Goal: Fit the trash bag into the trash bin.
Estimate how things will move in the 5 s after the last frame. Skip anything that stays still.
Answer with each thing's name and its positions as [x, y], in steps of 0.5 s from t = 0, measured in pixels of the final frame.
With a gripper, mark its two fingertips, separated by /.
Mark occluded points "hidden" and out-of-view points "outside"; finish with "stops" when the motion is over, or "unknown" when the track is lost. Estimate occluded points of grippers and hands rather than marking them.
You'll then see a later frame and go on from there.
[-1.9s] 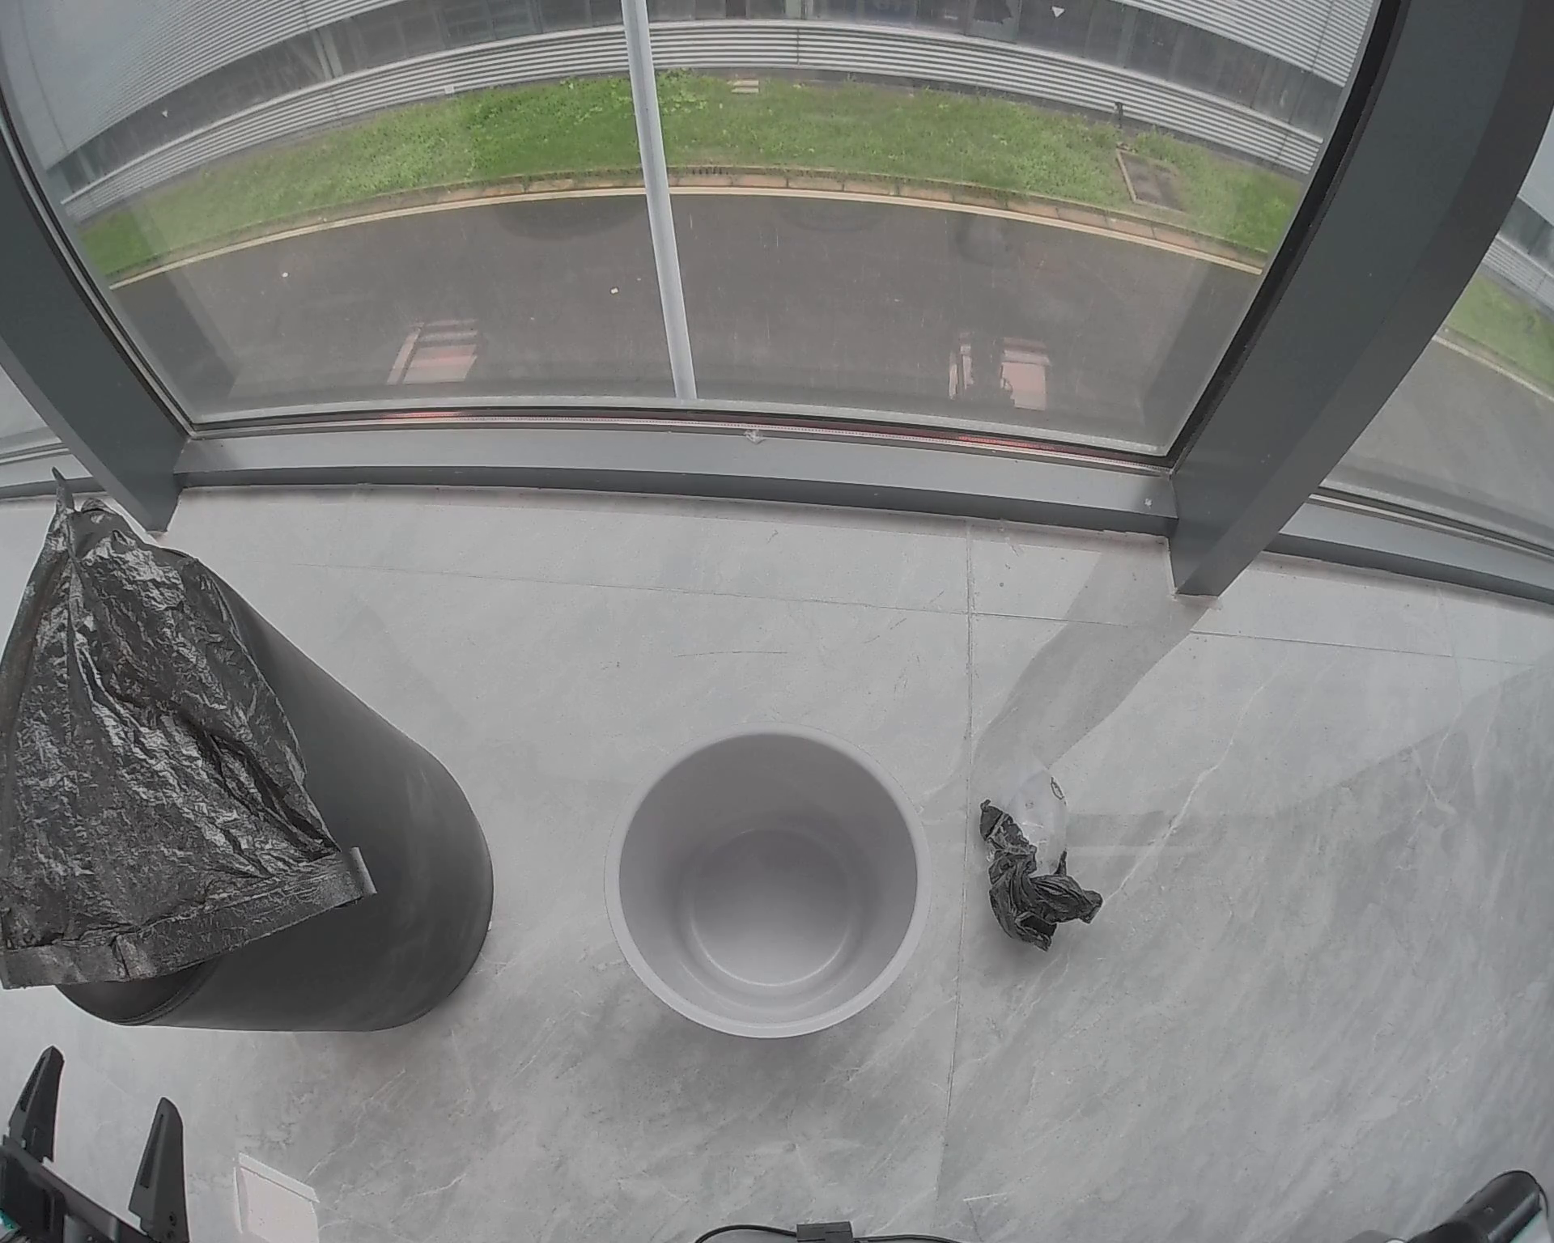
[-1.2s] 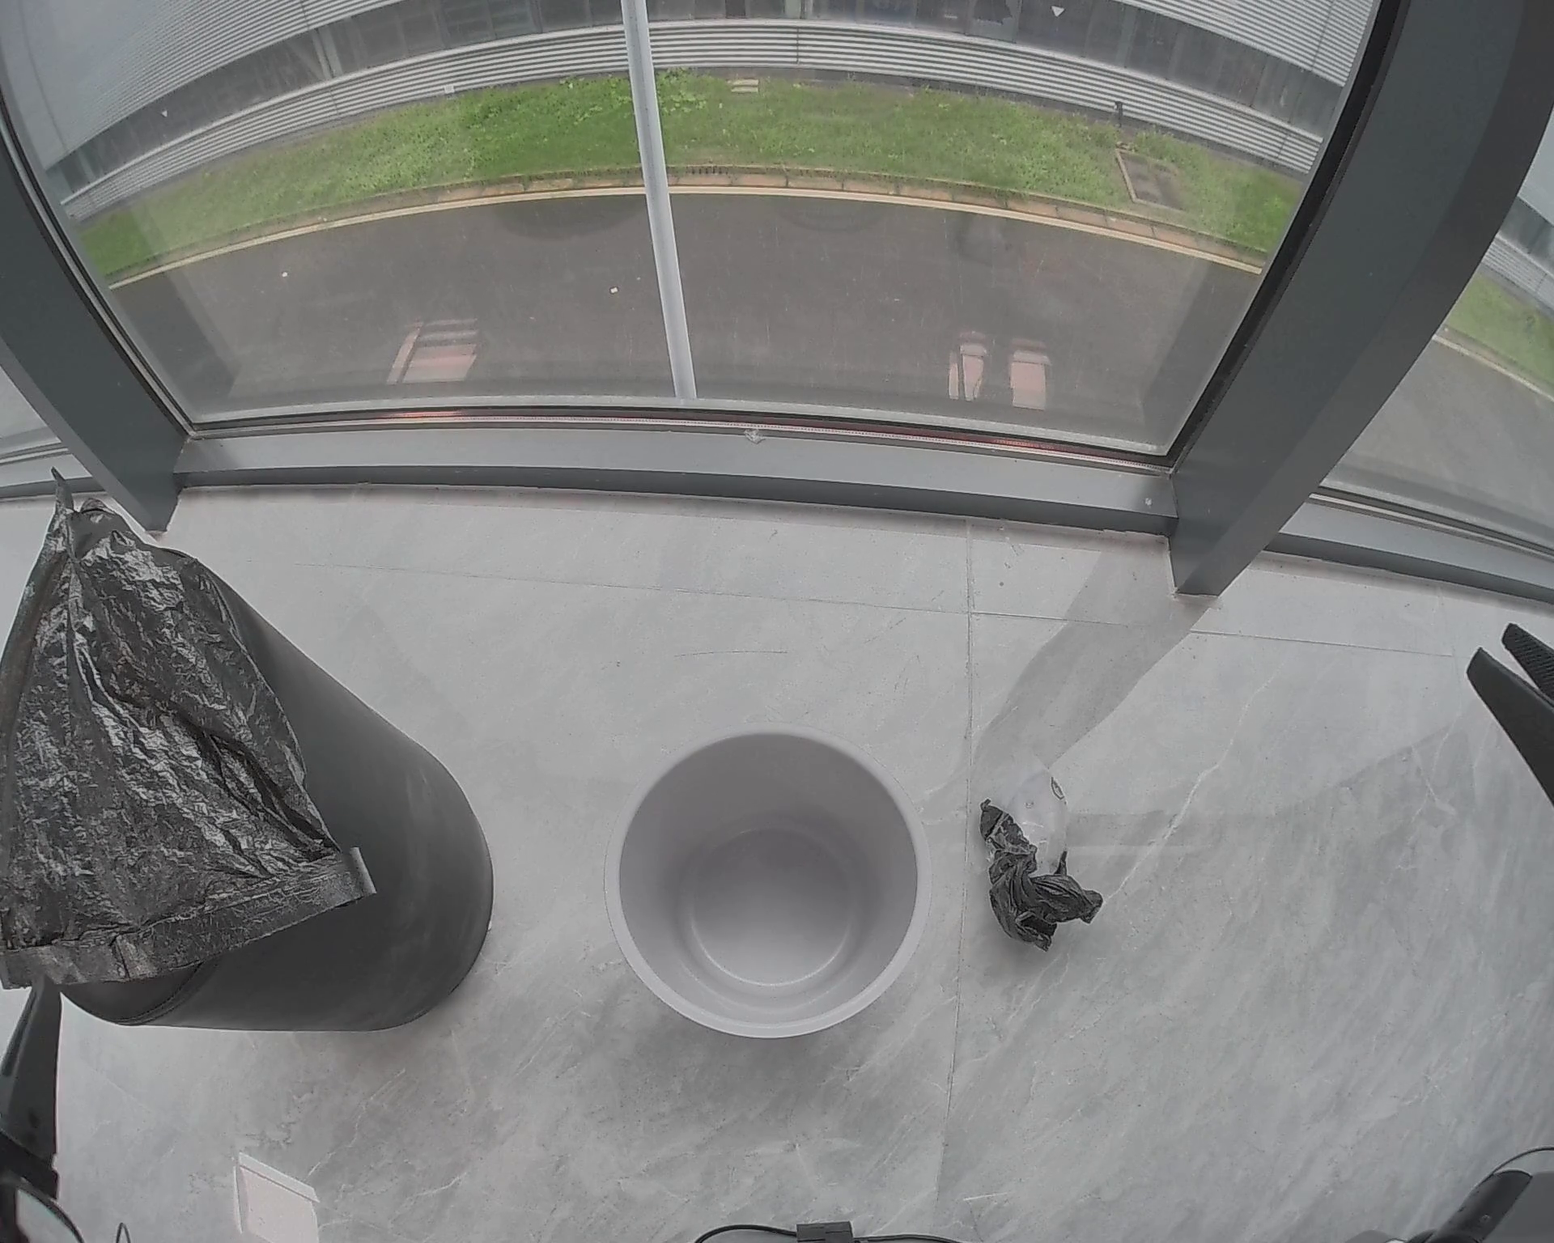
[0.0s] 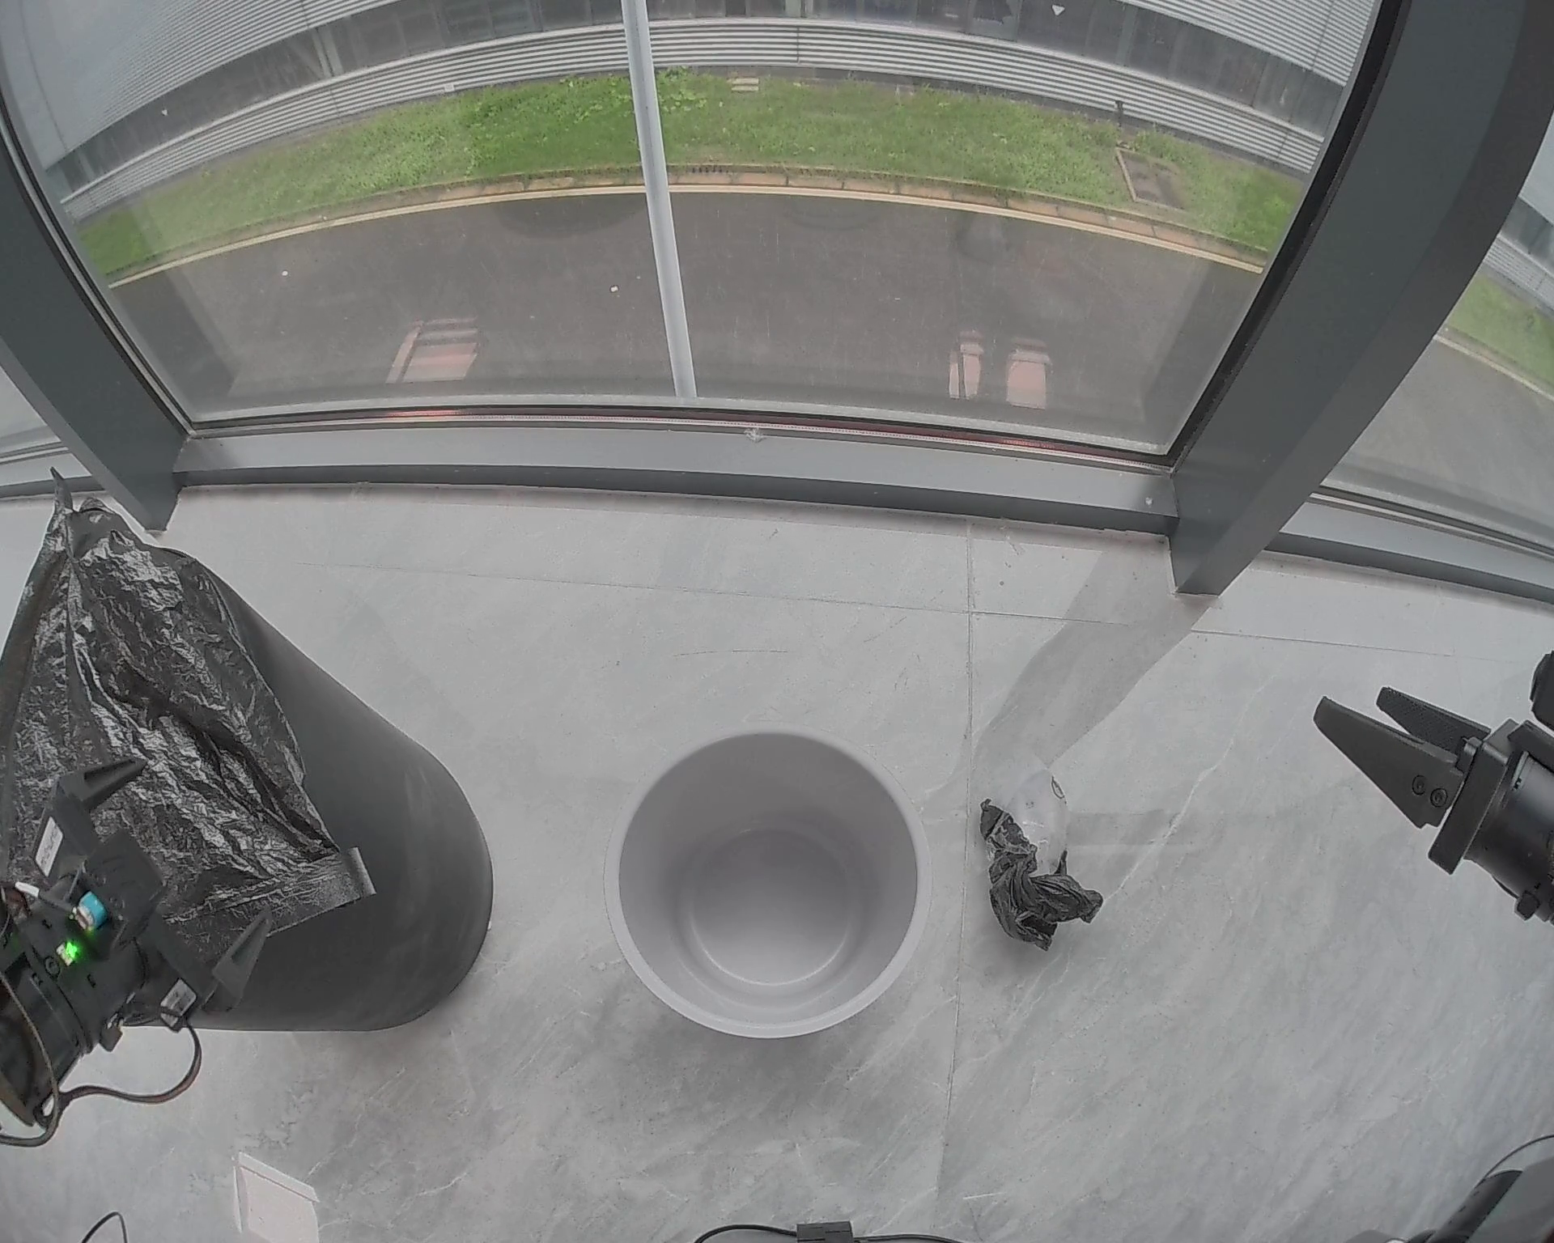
black trash bag: [153, 777] [153, 777] [153, 777] [153, 777] [153, 777] [153, 777] [153, 777] [148, 747] [146, 740] [144, 740] [140, 713]
robot's left gripper: [157, 777]/[271, 918] [218, 765]/[333, 901] [209, 757]/[328, 898] [225, 805]/[340, 951] [245, 808]/[349, 953] [238, 776]/[342, 917] [250, 783]/[350, 922] [238, 718]/[347, 847] [211, 712]/[317, 837] [195, 710]/[300, 831] [241, 764]/[247, 770]

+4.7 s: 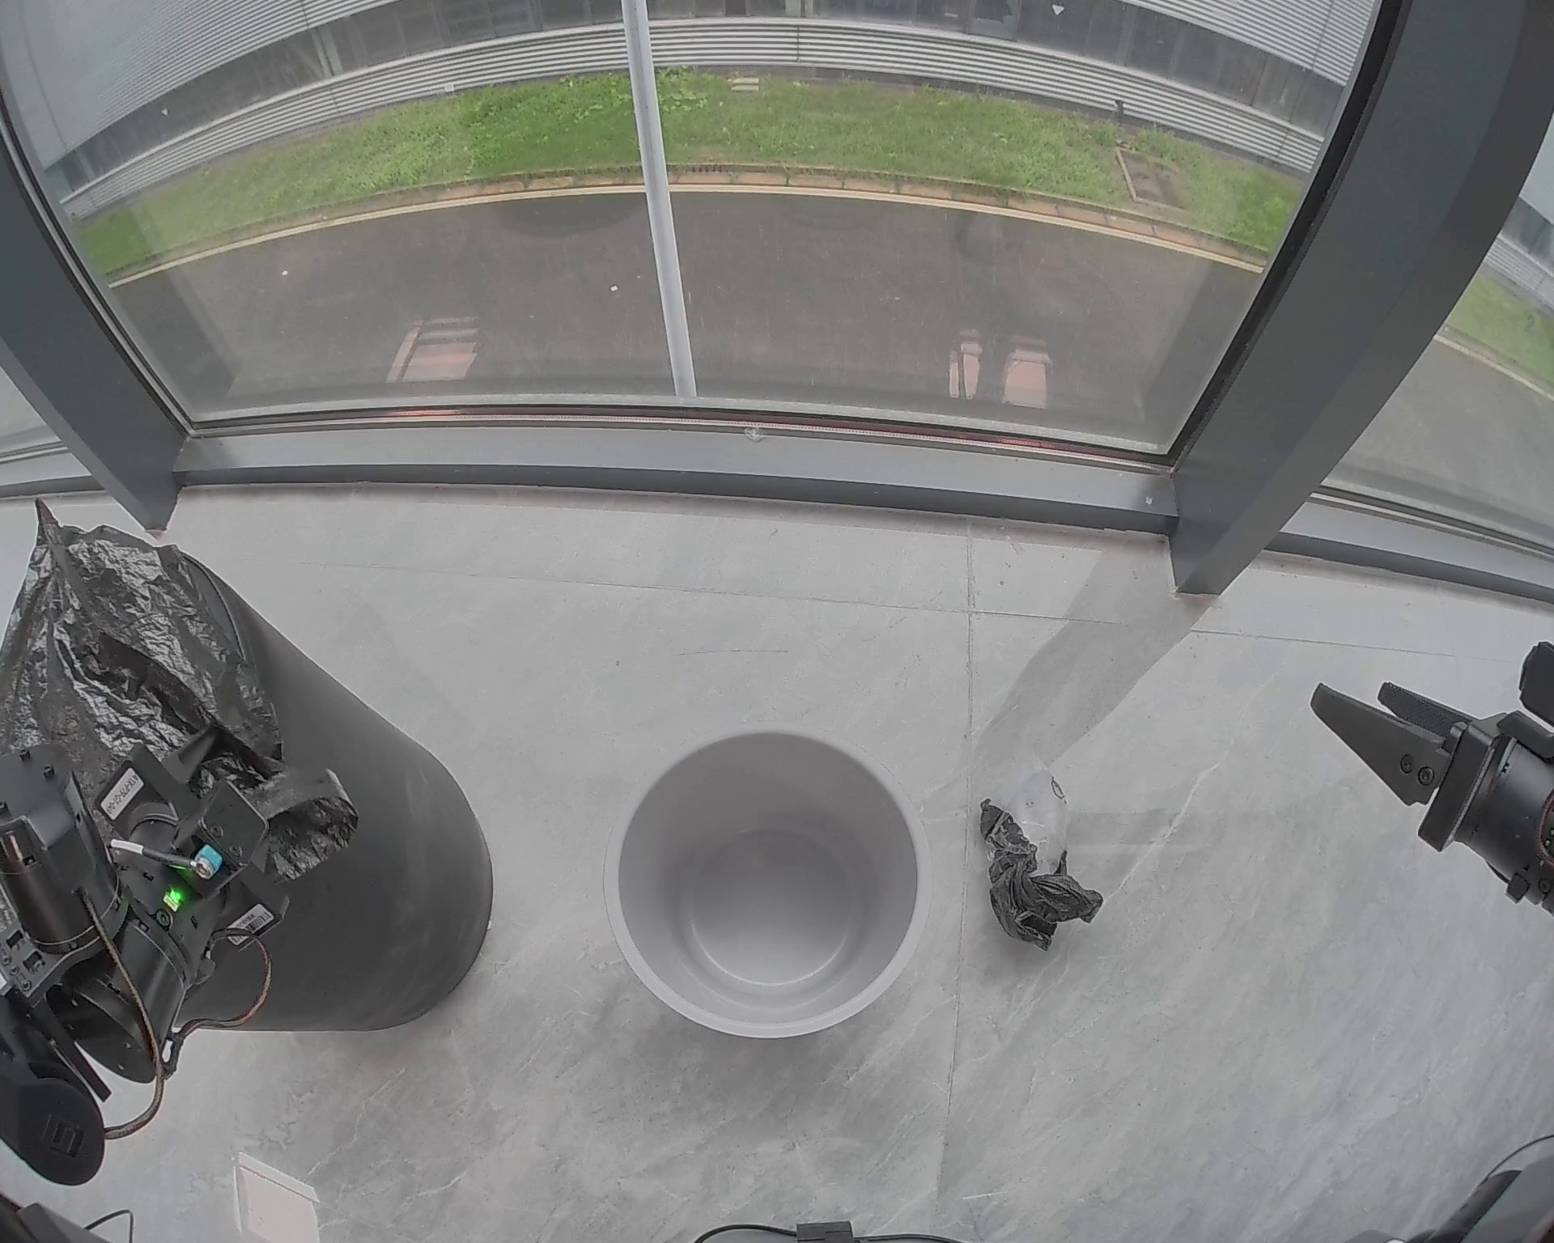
black trash bag: [143, 738] [138, 696] [137, 665] [156, 677] [198, 633] [273, 502] [356, 404] [475, 432] [546, 447] stops
robot's left gripper: [224, 745]/[271, 799] [245, 738]/[251, 744] [181, 581]/[187, 581] [177, 555]/[180, 548] [140, 351]/[137, 338] [223, 159]/[220, 144] [310, 123]/[307, 106] [537, 167]/[537, 148] [636, 137]/[637, 115] [642, 157]/[644, 135] [621, 145]/[622, 123]
robot's right gripper: [1325, 695]/[1386, 693] [1322, 705]/[1385, 701] [1332, 709]/[1393, 700] [1347, 743]/[1395, 709] [1198, 734]/[1250, 668] [938, 868]/[1047, 748] [658, 971]/[831, 838] [558, 1015]/[726, 900] [582, 944]/[744, 861] [617, 894]/[779, 820] [653, 855]/[732, 823]

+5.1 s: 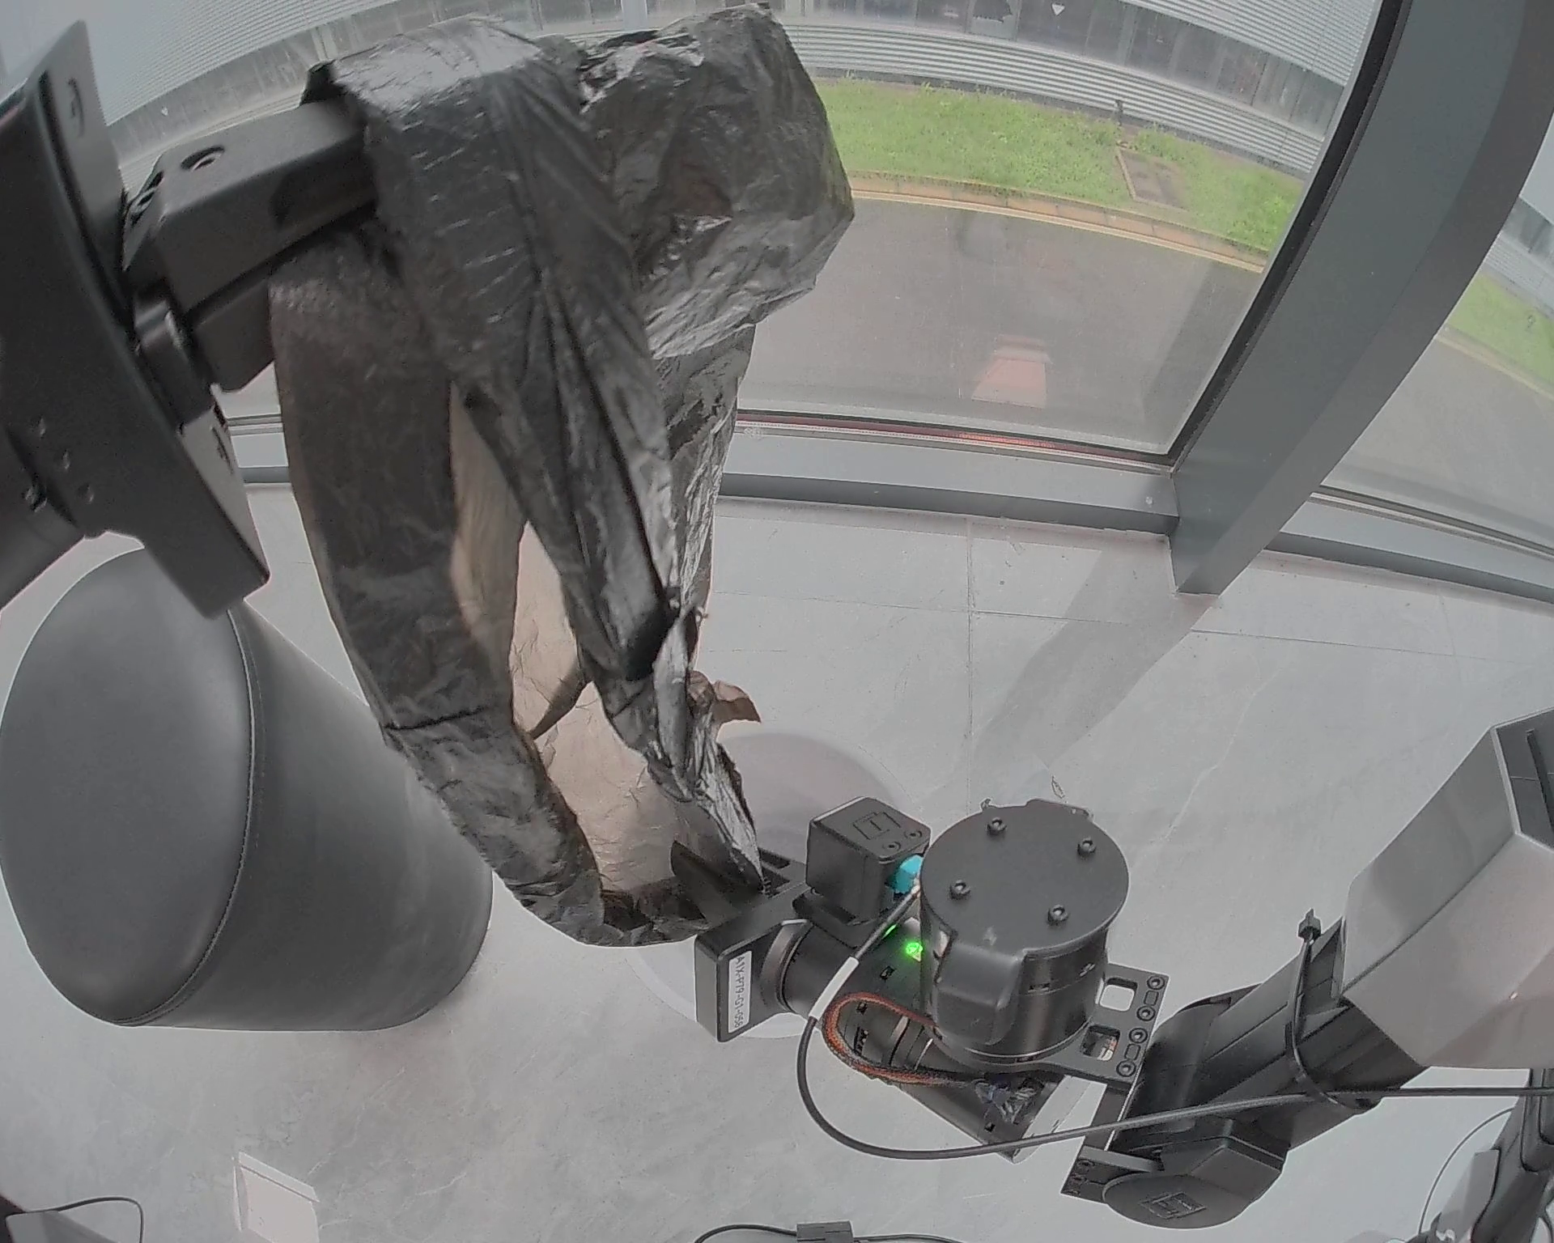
black trash bag: [544, 437] [544, 553] [544, 669] [631, 798] [733, 904] [792, 904] [787, 889] [753, 875] [724, 839] [716, 831] [727, 863]
robot's left gripper: [617, 141]/[618, 119] [559, 206]/[560, 185] [390, 301]/[384, 287] [450, 560]/[446, 551] [519, 658]/[515, 650] [613, 693]/[610, 685] [627, 723]/[625, 716] [629, 736]/[628, 730] [602, 715]/[601, 709] [592, 716]/[591, 711] [595, 758]/[594, 752]
robot's right gripper: [679, 852]/[704, 842] [696, 966]/[701, 961] [762, 1020]/[767, 1015] [858, 1058]/[861, 1055] [950, 1148]/[952, 1145] [1005, 1104]/[1006, 1102] [930, 1032]/[932, 1031] [877, 1011]/[880, 1010] [820, 944]/[823, 943] [806, 922]/[809, 922] [849, 988]/[852, 987]

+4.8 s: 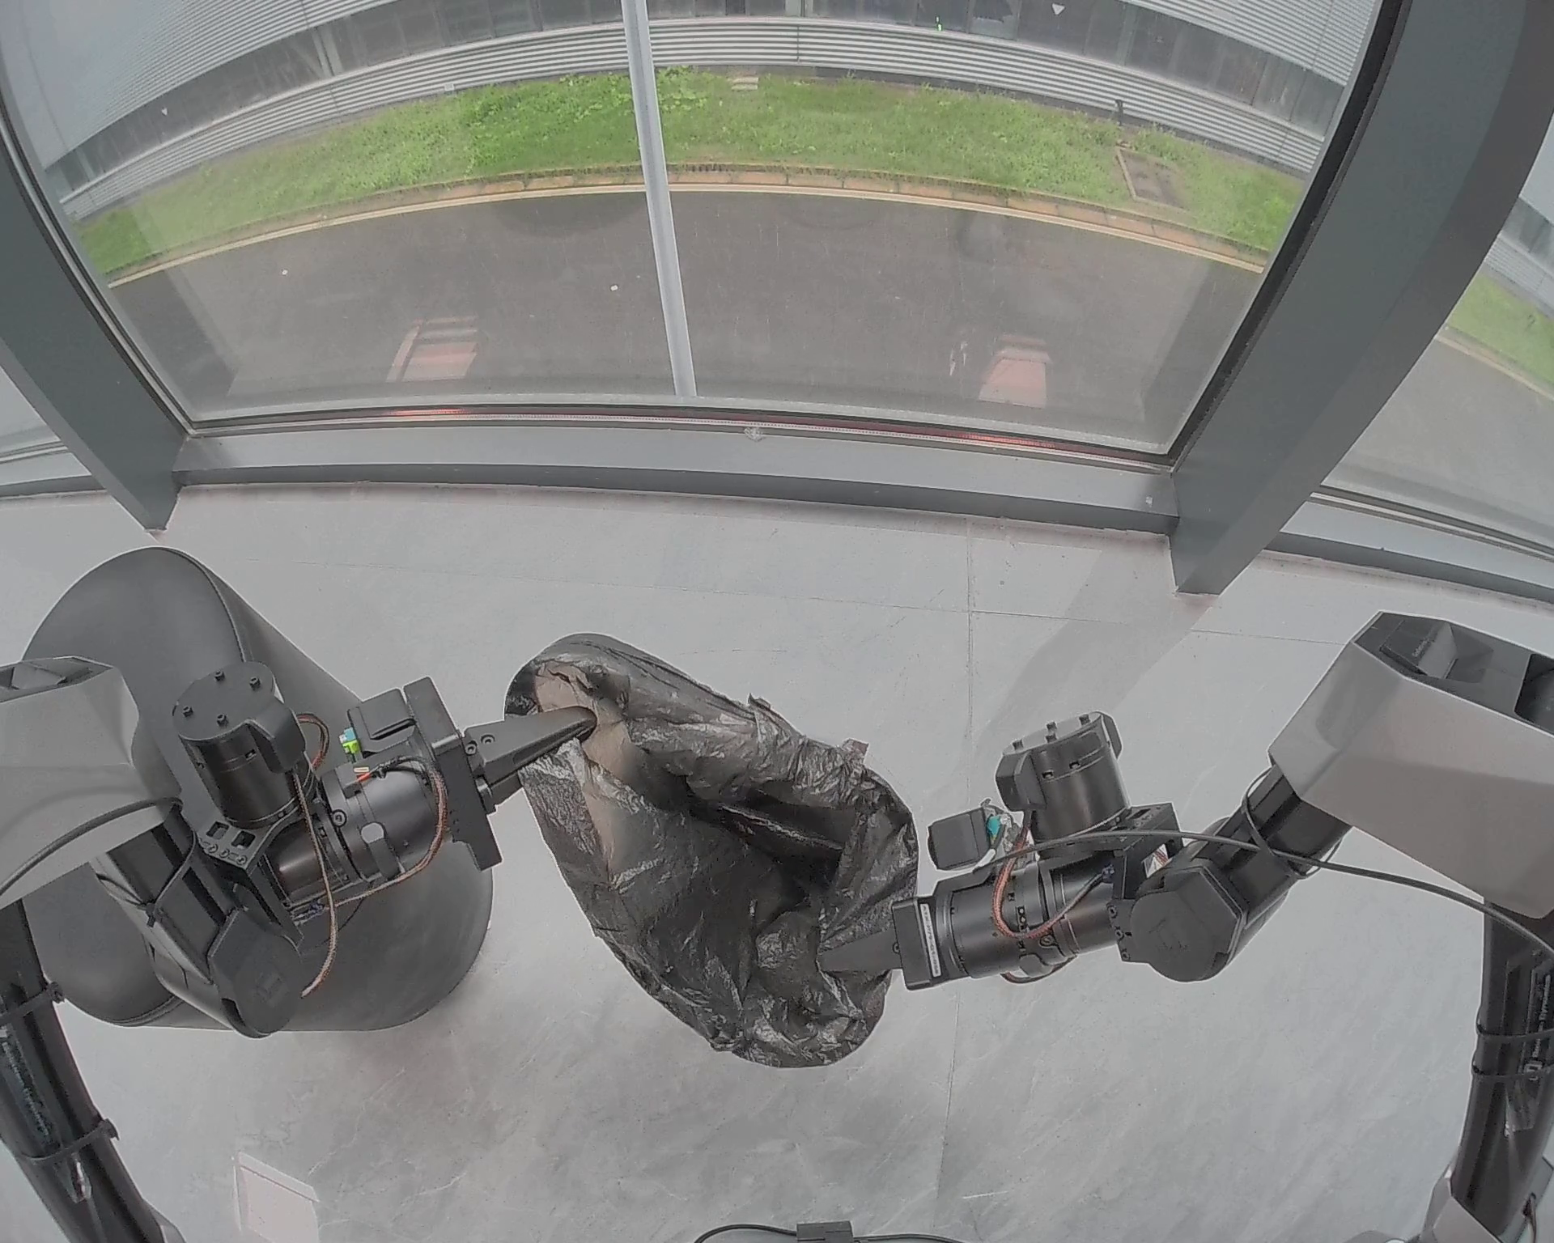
black trash bag: [719, 847] [736, 881] [737, 891] [745, 905] [748, 910] [747, 910] [741, 910] [733, 906] stops
robot's left gripper: [594, 737]/[594, 732] [598, 780]/[598, 775] [619, 816]/[619, 811] [640, 867]/[641, 864] [668, 894]/[669, 891] [665, 888]/[666, 885] stops
robot's right gripper: [826, 961]/[829, 961] [864, 989]/[867, 988] [838, 994]/[908, 971] [868, 959]/[939, 935] [864, 948]/[936, 923] [810, 954]/[891, 934] [796, 940]/[880, 924] [827, 931]/[831, 930] [837, 937]/[840, 936] [831, 932]/[917, 929] [772, 916]/[876, 917]

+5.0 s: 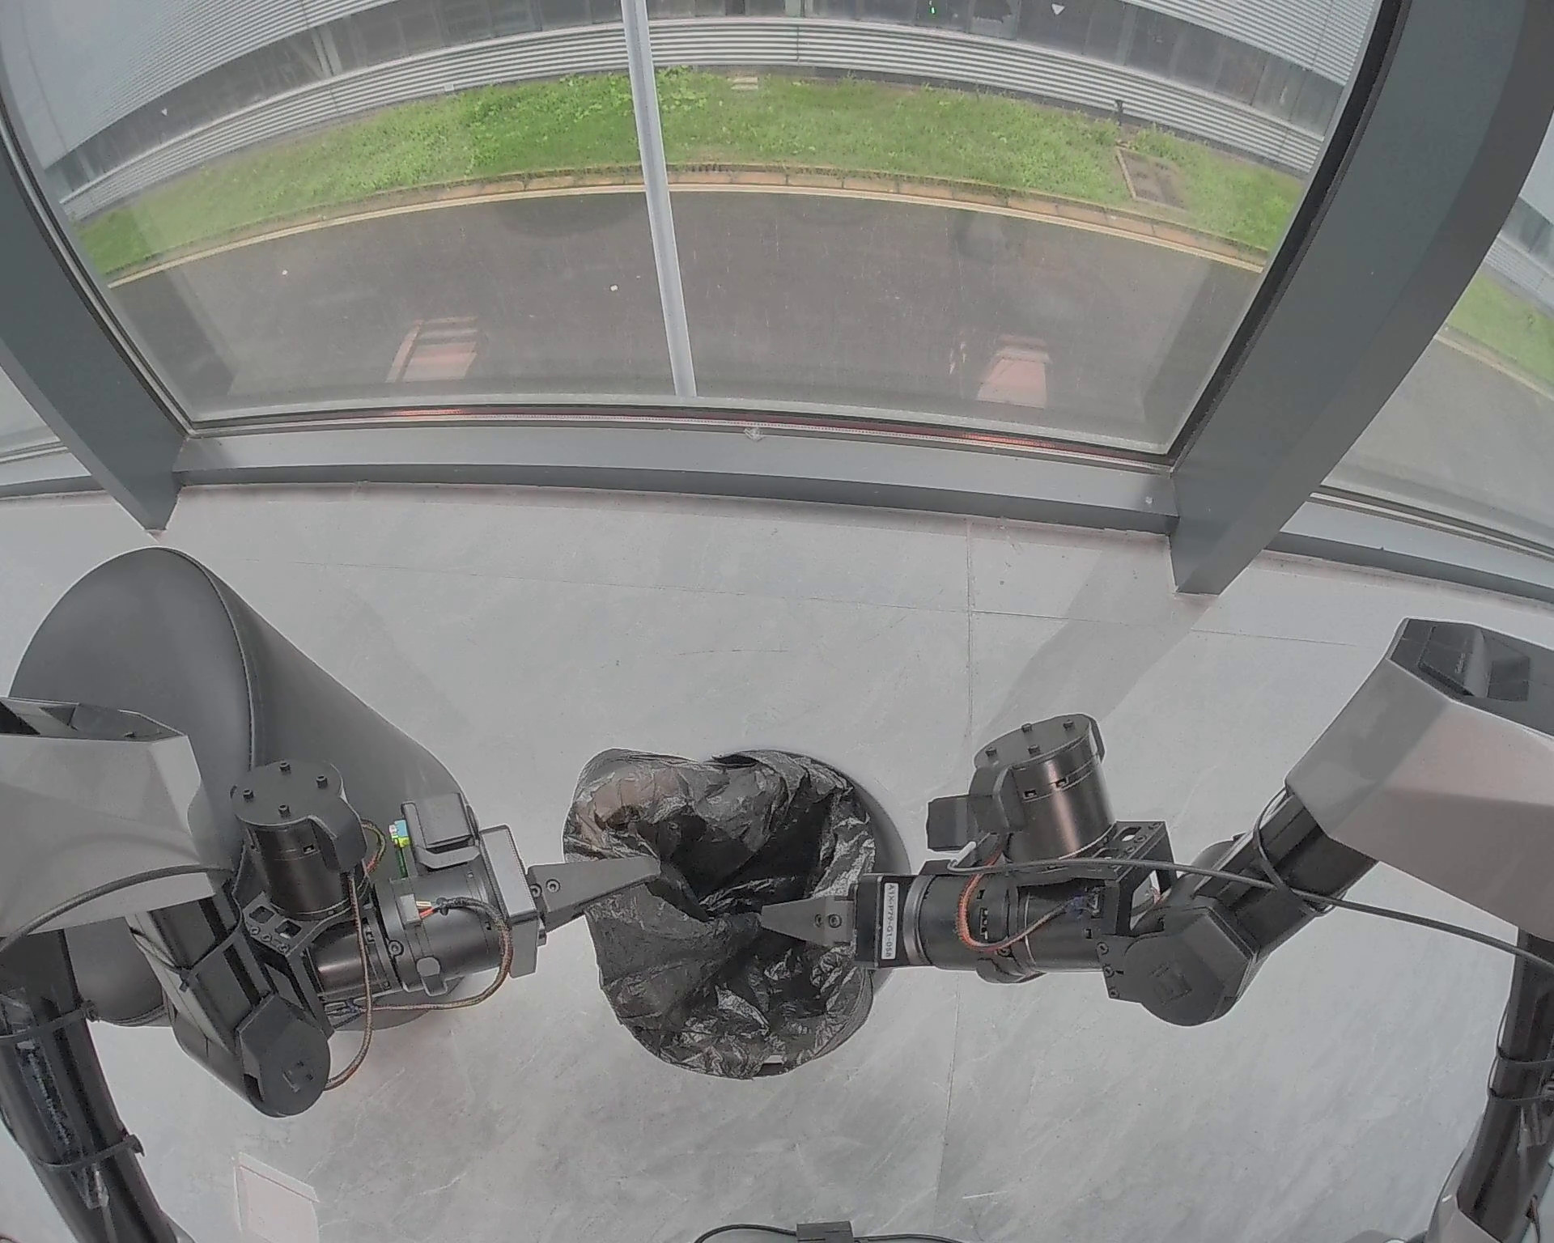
black trash bag: [726, 908] [724, 906] [719, 904] [713, 902] [709, 901] [741, 913] [750, 925] [755, 944] [750, 930] stops
robot's left gripper: [654, 883]/[655, 881] [649, 880]/[650, 877] [647, 878]/[648, 874] [647, 878]/[648, 874] [647, 878]/[648, 875] [642, 888]/[643, 885] [638, 894]/[639, 891] [635, 928]/[637, 924] stops
robot's right gripper: [772, 916]/[876, 917] [767, 921]/[873, 921] [766, 936]/[870, 936] [797, 928]/[836, 928] [813, 922]/[817, 922] [926, 949]/[931, 947] [950, 970]/[956, 969] [967, 991]/[972, 989] [956, 975]/[961, 974] [895, 975]/[1016, 946] [824, 816]/[950, 793]

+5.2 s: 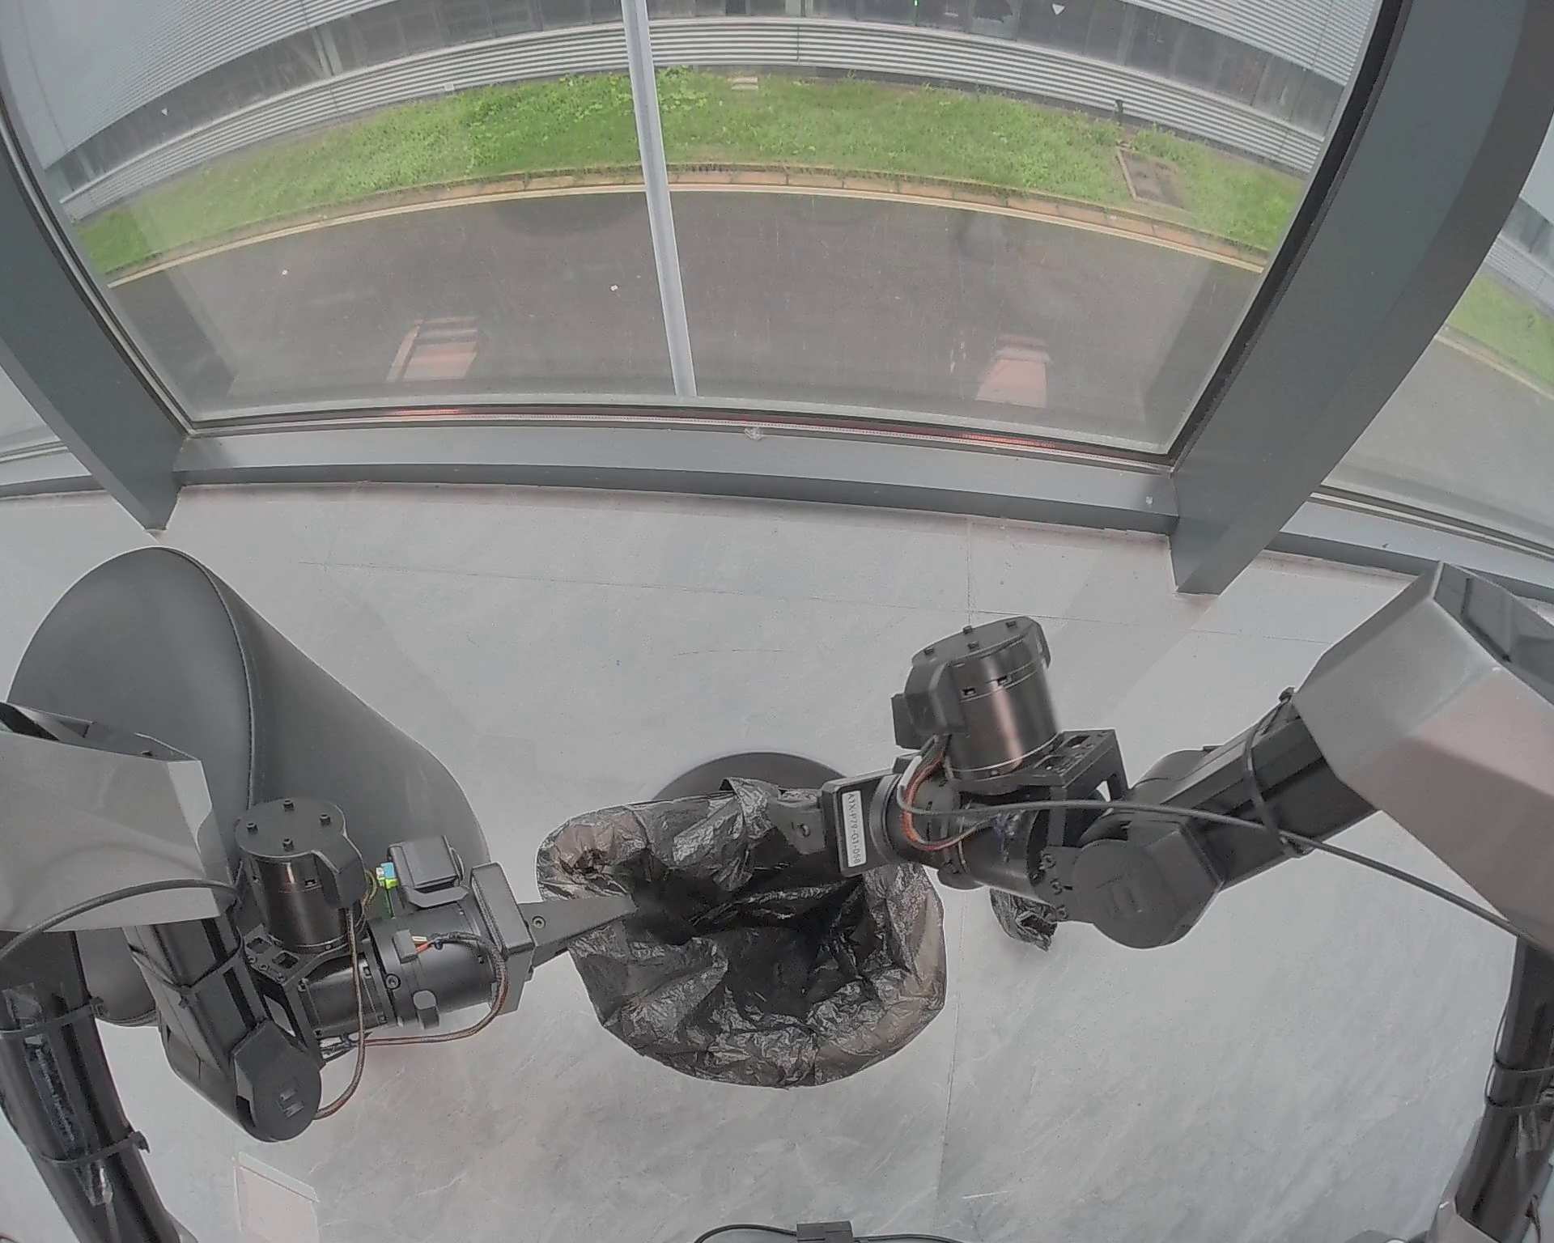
black trash bag: [750, 930] [750, 934] [753, 932] [756, 926] [760, 909] [761, 893] [760, 891] [754, 880] stops
robot's left gripper: [630, 923]/[631, 920] [631, 923]/[632, 920] [632, 924]/[633, 921] [631, 925]/[633, 922] [631, 924]/[633, 920] [637, 857]/[639, 854] [624, 846]/[625, 843] [597, 821]/[598, 817] [586, 846]/[607, 786] [562, 837]/[591, 776] [579, 939]/[632, 910]
robot's right gripper: [780, 807]/[904, 780] [764, 836]/[886, 806] [787, 832]/[908, 803] [795, 796]/[915, 769] [830, 735]/[953, 718] [853, 729]/[975, 715] [884, 745]/[1003, 732] [876, 739]/[995, 725] [875, 741]/[993, 728] [873, 742]/[992, 729] [883, 736]/[1004, 725]

